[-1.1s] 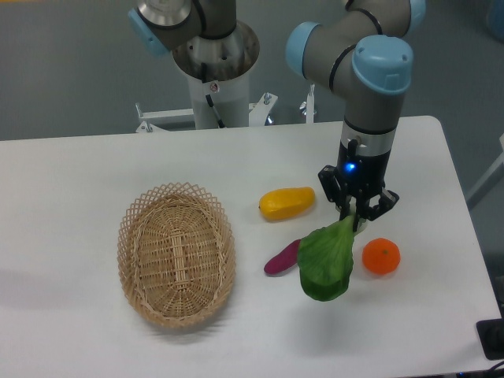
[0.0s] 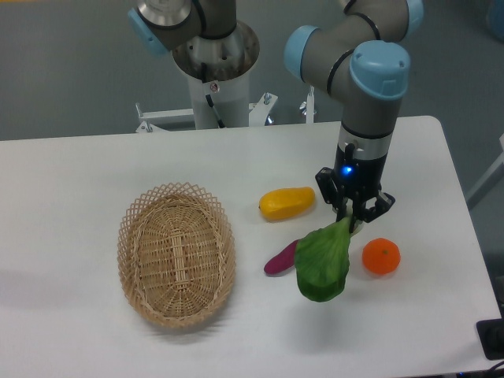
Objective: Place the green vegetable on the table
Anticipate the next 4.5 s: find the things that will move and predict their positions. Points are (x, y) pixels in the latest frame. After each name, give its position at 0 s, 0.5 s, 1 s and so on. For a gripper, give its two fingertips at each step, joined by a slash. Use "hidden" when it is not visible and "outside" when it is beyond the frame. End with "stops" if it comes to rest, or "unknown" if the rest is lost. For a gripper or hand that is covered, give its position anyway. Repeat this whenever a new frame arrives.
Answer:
green leafy bok choy: (326, 258) (322, 280) (319, 303) (318, 309) (319, 302) (323, 301) stops
gripper: (354, 229)/(340, 222) (347, 242)/(333, 235) (350, 281)/(337, 274) (345, 285)/(334, 276) (350, 278)/(338, 268) (361, 283)/(329, 256) (370, 273)/(331, 250) (413, 236)/(366, 220) (437, 195)/(390, 174) (449, 169)/(404, 146)

